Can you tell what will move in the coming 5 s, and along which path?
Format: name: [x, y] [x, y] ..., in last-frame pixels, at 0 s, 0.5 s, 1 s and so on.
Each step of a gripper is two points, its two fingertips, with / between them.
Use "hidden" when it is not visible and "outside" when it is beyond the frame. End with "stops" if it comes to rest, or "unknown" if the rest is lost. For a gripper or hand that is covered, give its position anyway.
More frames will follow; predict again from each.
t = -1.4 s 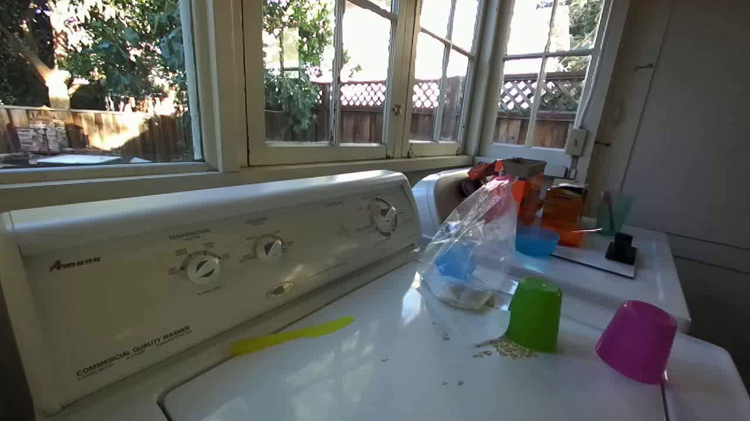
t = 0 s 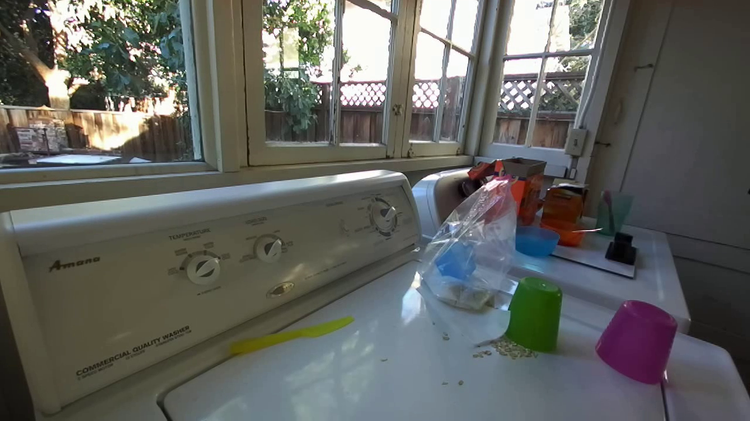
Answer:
gripper: outside [715, 188]/[723, 193] [689, 192]/[684, 198] [688, 191]/[683, 196] [688, 191]/[682, 196] [679, 180]/[660, 178] [667, 180]/[636, 175] [666, 180]/[634, 174] [631, 177]/[598, 157] [588, 188]/[553, 165] [563, 192]/[527, 166]

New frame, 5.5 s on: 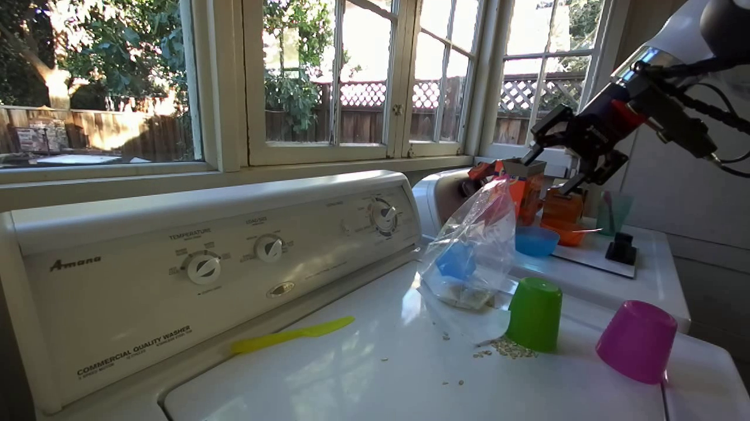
clear zip bag with pink seal: [471, 249] [471, 249] [471, 249] [471, 249] [471, 249] [471, 250] [473, 252] [480, 250] [490, 251] [502, 255] [516, 263]
small blue plastic scoop: [456, 262] [456, 262] [456, 262] [456, 262] [456, 262] [456, 262] [456, 262] [457, 265] [464, 270] [477, 275] [489, 283]
gripper: [560, 193]/[525, 167] [552, 202]/[516, 176] [534, 205]/[500, 176] [531, 207]/[497, 179] [533, 205]/[500, 178] [531, 217]/[497, 190] [520, 224]/[498, 209] [524, 232]/[523, 232] [542, 237]/[541, 237] [556, 246]/[556, 245] [571, 257]/[570, 257]

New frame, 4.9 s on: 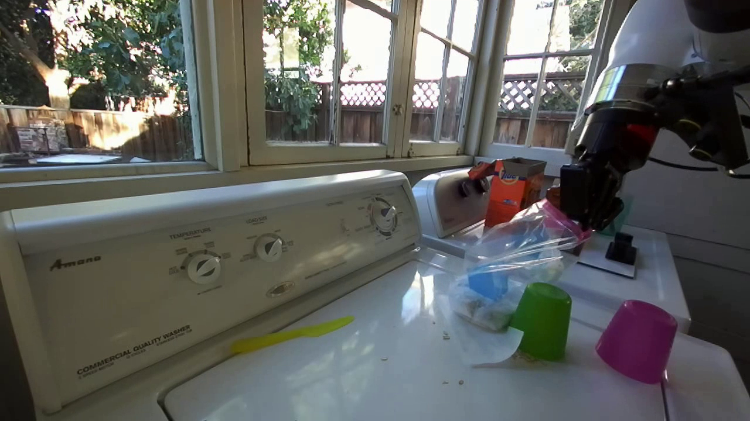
green plastic cup: [541, 322] [555, 333] stops
gripper: [568, 256]/[568, 255] [588, 271]/[588, 271] [595, 260]/[591, 257] [598, 217]/[587, 202] [586, 213]/[567, 199] [574, 210]/[569, 208] [573, 213]/[573, 213] [573, 217]/[573, 217] [585, 211]/[584, 210] [591, 219]/[591, 219] [587, 221]/[586, 221]

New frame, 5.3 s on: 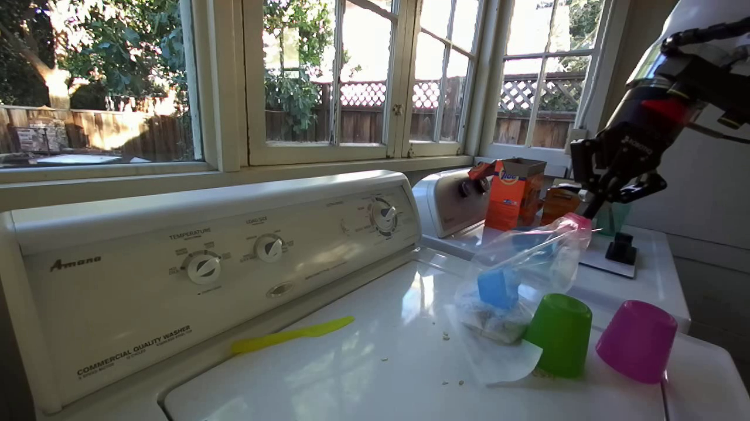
gripper: [581, 222]/[581, 222] [571, 223]/[570, 222] [564, 223]/[564, 222] [561, 224]/[560, 223] [559, 221]/[559, 221] [557, 221]/[557, 221] [551, 218]/[551, 218] [548, 211]/[548, 211] [559, 220]/[558, 220] [574, 230]/[573, 230] [578, 233]/[577, 233]

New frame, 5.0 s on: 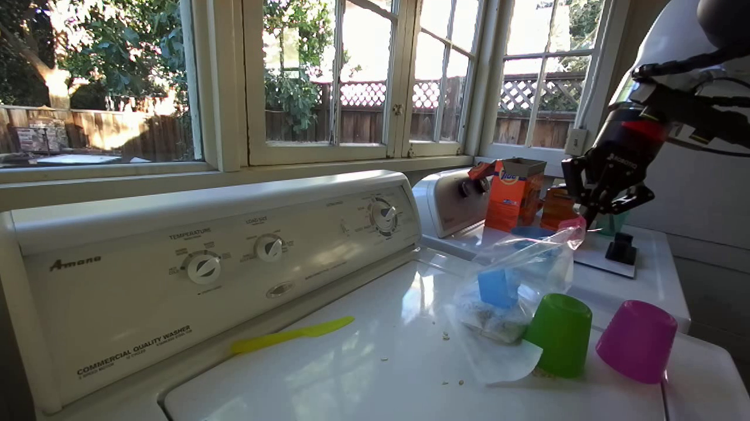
gripper: [578, 233]/[577, 233] [570, 231]/[569, 230] [566, 242]/[562, 239] [575, 239]/[540, 220] [587, 241]/[535, 213] [585, 239]/[534, 212] [566, 237]/[542, 224] [556, 234]/[555, 234] [558, 244]/[557, 244] [569, 257]/[542, 245] [563, 260]/[514, 235]

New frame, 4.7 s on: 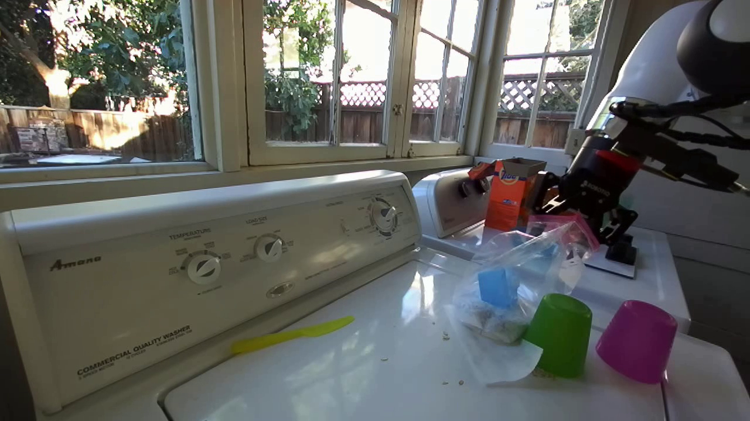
clear zip bag with pink seal: [520, 274] [516, 274] [512, 275] [510, 275] [510, 275] [511, 281] [509, 282] [504, 280] stops
gripper: [570, 262]/[533, 246] [556, 255]/[510, 230] [539, 248]/[511, 232] [525, 244]/[524, 243] [528, 265]/[527, 265] [536, 270]/[536, 270] [536, 285]/[536, 285] [505, 271]/[505, 271] [503, 265]/[502, 265] [521, 255]/[521, 255] [531, 276]/[531, 276]

